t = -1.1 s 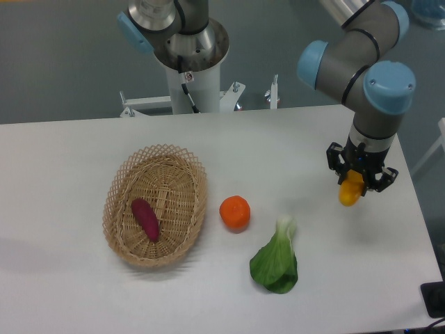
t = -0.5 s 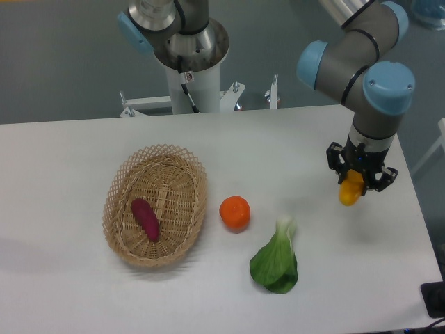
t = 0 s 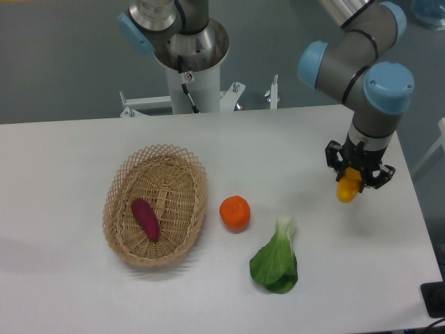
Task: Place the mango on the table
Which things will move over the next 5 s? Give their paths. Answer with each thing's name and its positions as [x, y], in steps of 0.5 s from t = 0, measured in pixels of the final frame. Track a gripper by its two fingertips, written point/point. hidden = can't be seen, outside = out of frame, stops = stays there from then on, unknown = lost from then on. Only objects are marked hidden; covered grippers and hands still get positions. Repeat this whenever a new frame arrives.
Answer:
yellow mango: [349, 185] [322, 178] [291, 174] [263, 171] [254, 168] [251, 171] stops
gripper: [357, 188]/[341, 181] [337, 184]/[324, 176] [296, 181]/[285, 171] [261, 175]/[252, 163] [252, 176]/[244, 161] [258, 182]/[242, 154] [285, 184]/[265, 157] [322, 191]/[297, 165] [351, 195]/[320, 170] [366, 198]/[332, 173] [379, 198]/[344, 175]

